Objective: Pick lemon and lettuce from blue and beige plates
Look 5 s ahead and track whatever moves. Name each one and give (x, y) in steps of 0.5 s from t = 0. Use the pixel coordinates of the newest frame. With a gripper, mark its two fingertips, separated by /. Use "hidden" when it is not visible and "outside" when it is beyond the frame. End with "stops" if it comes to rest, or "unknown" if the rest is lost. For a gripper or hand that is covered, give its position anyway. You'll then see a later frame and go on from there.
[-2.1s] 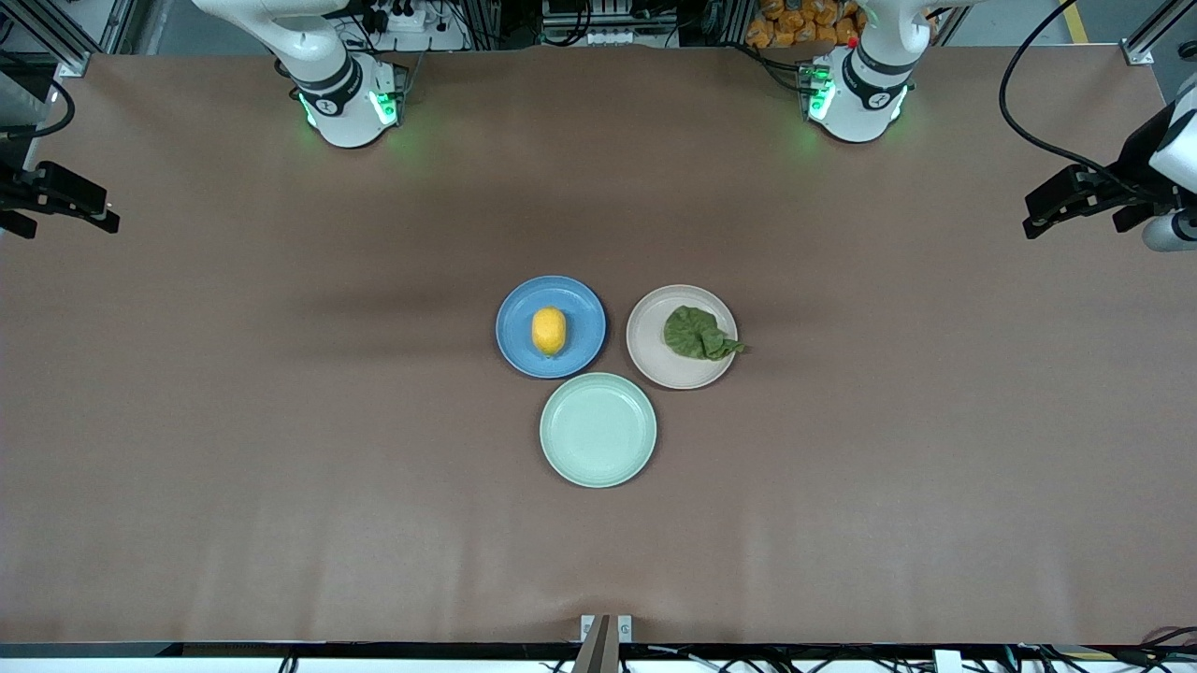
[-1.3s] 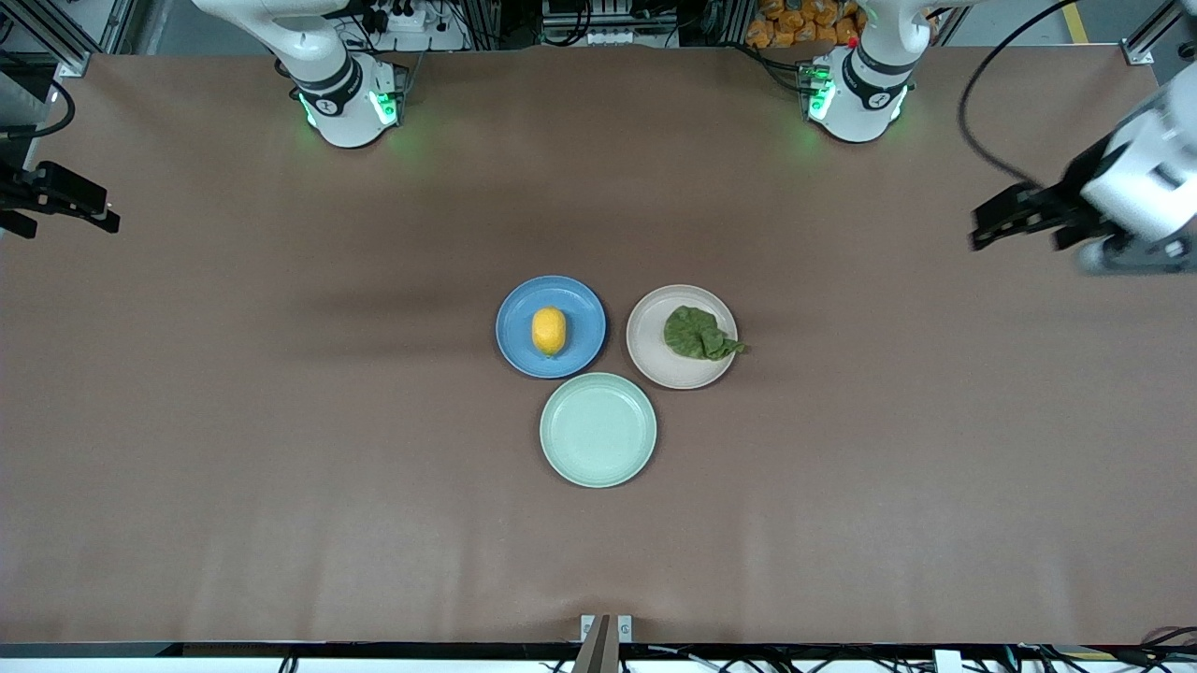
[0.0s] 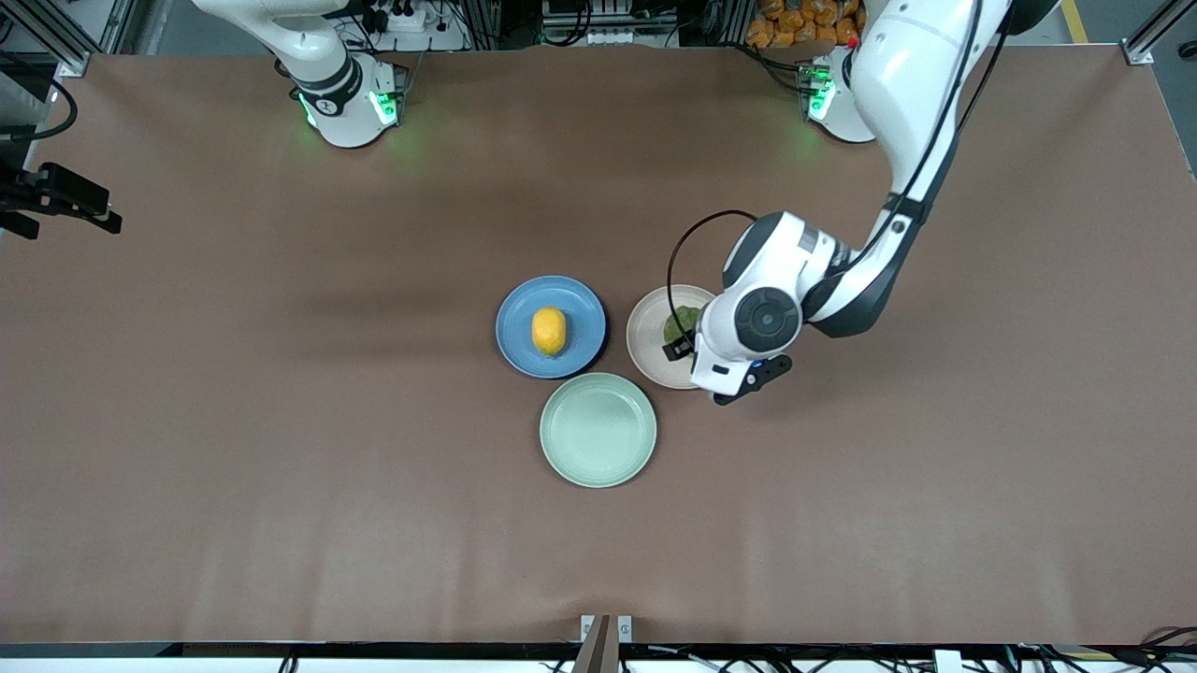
green lettuce leaf: (701, 335) (701, 335) (701, 335) (688, 340) (698, 361) (780, 376) (829, 369) (827, 373) (819, 383) stops
robot's left gripper: (680, 346)/(724, 321) (678, 350)/(716, 328) (682, 349)/(708, 333) (689, 351)/(690, 350) (686, 362)/(687, 362) (798, 383)/(799, 382) (845, 373)/(846, 373) (843, 373)/(863, 366) (882, 373)/(943, 360) (951, 332)/(1024, 320) (967, 295)/(1044, 283)
robot's right gripper: (41, 232)/(117, 226) (69, 240)/(142, 233) (146, 275)/(214, 263) (267, 318)/(328, 307) (361, 333)/(418, 329) (441, 332)/(494, 336) (498, 328)/(547, 334) (519, 328)/(567, 333) (525, 331)/(571, 336) (536, 332)/(566, 336) (523, 337)/(554, 341)

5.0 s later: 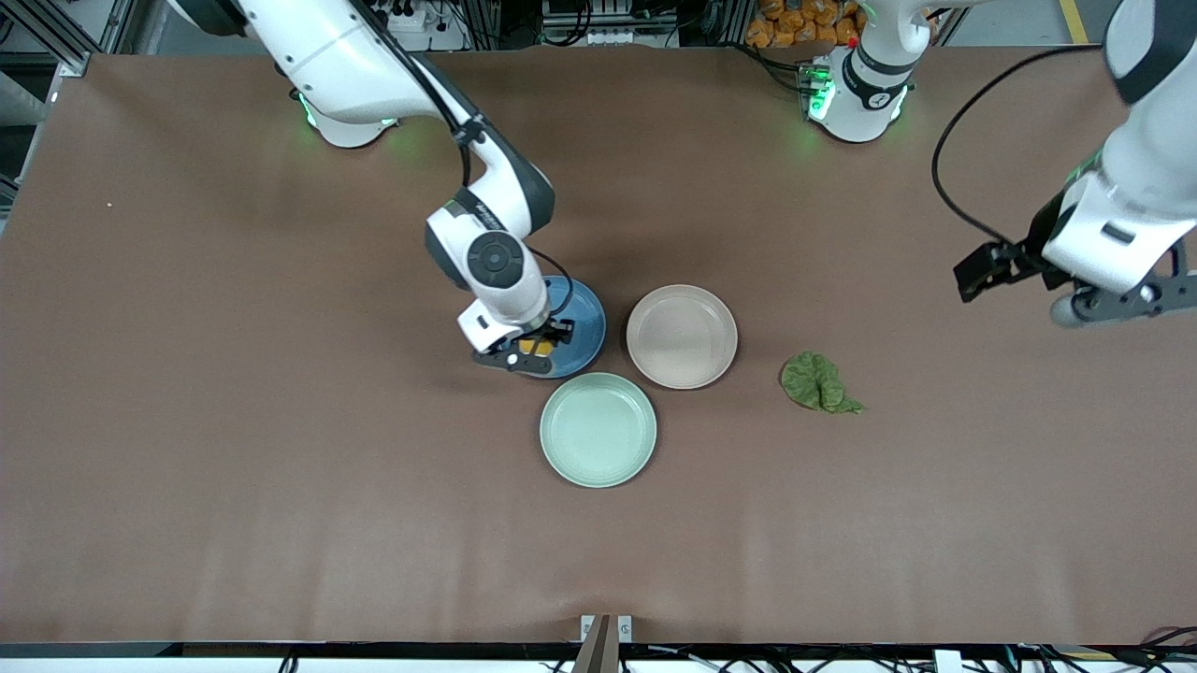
yellow lemon: (535, 340) (456, 354) (373, 359) (313, 369) (307, 373) stops
robot's left gripper: (967, 297)/(1044, 284) (984, 267)/(1065, 256) (1017, 264)/(1099, 257) (1014, 262)/(1096, 256) (1011, 257)/(1092, 252) (1011, 255)/(1093, 249) (1011, 254)/(1093, 249) (1010, 253)/(1092, 247) (1007, 249)/(1088, 244) (1002, 242)/(1083, 237) (993, 240)/(1072, 237)
robot's right gripper: (524, 336)/(555, 341) (441, 345)/(475, 347) (356, 356)/(390, 355) (292, 374)/(325, 370) (293, 378)/(325, 373) (299, 386)/(330, 382) (272, 393)/(323, 388) (251, 388)/(308, 381) (213, 348)/(276, 340) (176, 291)/(244, 281) (126, 250)/(200, 242)

